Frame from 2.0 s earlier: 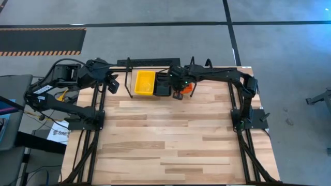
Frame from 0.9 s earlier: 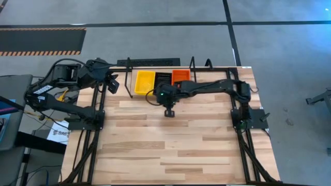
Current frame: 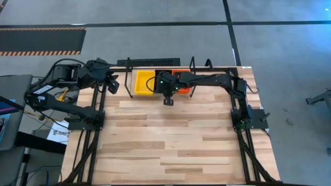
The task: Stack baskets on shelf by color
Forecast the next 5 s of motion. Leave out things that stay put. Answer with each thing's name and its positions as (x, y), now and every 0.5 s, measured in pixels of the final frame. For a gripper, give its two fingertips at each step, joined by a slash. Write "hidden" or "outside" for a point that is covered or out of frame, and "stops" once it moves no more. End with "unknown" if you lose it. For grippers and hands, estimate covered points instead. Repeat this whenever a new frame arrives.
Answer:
robot's left gripper: (114, 73)/(118, 76) (114, 72)/(118, 75) (114, 72)/(118, 75) (114, 72)/(118, 75) (114, 72)/(118, 75) (121, 83)/(124, 86) (144, 108)/(144, 108) (144, 101)/(144, 101) (145, 94)/(145, 94) (143, 93)/(143, 93) (122, 87)/(122, 87)
robot's right gripper: (163, 94)/(163, 94) (170, 103)/(170, 103) (174, 94)/(174, 94) (166, 102)/(166, 102) (154, 101)/(154, 101) (157, 84)/(157, 84) (181, 61)/(181, 61) (181, 68)/(181, 68) (179, 69)/(180, 69) (187, 75)/(187, 75) (217, 88)/(217, 88)

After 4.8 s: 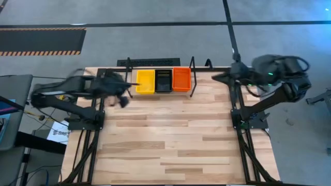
robot's left gripper: (132, 85)/(132, 85) (118, 93)/(118, 93) (123, 101)/(123, 101) (127, 102)/(127, 102) (131, 107)/(131, 107) (131, 109)/(131, 109) (130, 106)/(130, 106) (132, 110)/(132, 110) stops
robot's right gripper: (210, 78)/(210, 78) (217, 100)/(217, 100) (212, 103)/(212, 103) (206, 101)/(206, 101) (206, 102)/(206, 102) (208, 94)/(208, 93) (206, 97)/(207, 96) (204, 104)/(204, 102) (204, 101)/(204, 100) (203, 104)/(204, 102) (206, 106)/(206, 104)

